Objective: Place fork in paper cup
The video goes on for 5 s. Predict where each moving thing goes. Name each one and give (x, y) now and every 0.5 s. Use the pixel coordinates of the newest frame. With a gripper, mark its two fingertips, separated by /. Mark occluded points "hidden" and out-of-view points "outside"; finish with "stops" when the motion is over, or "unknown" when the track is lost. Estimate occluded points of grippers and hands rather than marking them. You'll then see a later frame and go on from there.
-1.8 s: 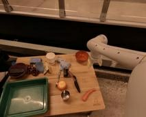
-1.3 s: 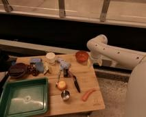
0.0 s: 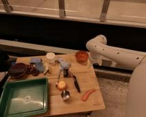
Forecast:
metal fork: (59, 78) (59, 78) (59, 78) (59, 78) (59, 78) (59, 78) (59, 78) (59, 78) (60, 78) (61, 77) (62, 75)
apple: (62, 85) (62, 85) (62, 85) (62, 85) (62, 85) (62, 85) (62, 85) (62, 85) (65, 84) (67, 82) (68, 80)
robot's right gripper: (89, 68)/(101, 64) (79, 66)/(90, 61) (64, 68)/(75, 62) (61, 70)/(71, 63) (57, 75)/(67, 68) (55, 79)/(64, 72) (54, 80)/(64, 74) (55, 81)/(64, 76) (58, 80)/(61, 78) (59, 80)/(60, 79) (60, 76)/(61, 76)

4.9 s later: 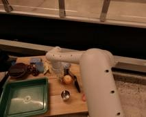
metal fork: (62, 76) (62, 69) (58, 57) (54, 45) (54, 46) (54, 46) (51, 46) (47, 49) (47, 49) (48, 49) (48, 50)
robot's right gripper: (60, 78)/(61, 77) (62, 70)/(63, 70) (59, 56)/(60, 56) (54, 44)/(55, 44) (54, 44)/(55, 44) (55, 45)/(56, 45) (51, 45)/(51, 44) (47, 48)/(48, 48) (49, 48)/(50, 47) (50, 49)/(51, 48) (50, 50)/(50, 50)

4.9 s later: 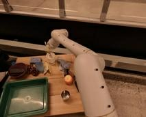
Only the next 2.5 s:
metal fork: (48, 50) (48, 51) (48, 52) (48, 52) (49, 56) (50, 59)
white paper cup: (51, 58) (51, 58) (52, 58) (52, 58) (52, 59) (52, 61)
robot's right gripper: (50, 50)/(51, 50) (50, 51)/(51, 51) (49, 52)/(51, 52) (45, 53)/(54, 51) (44, 53)/(54, 50) (45, 51)/(55, 49)

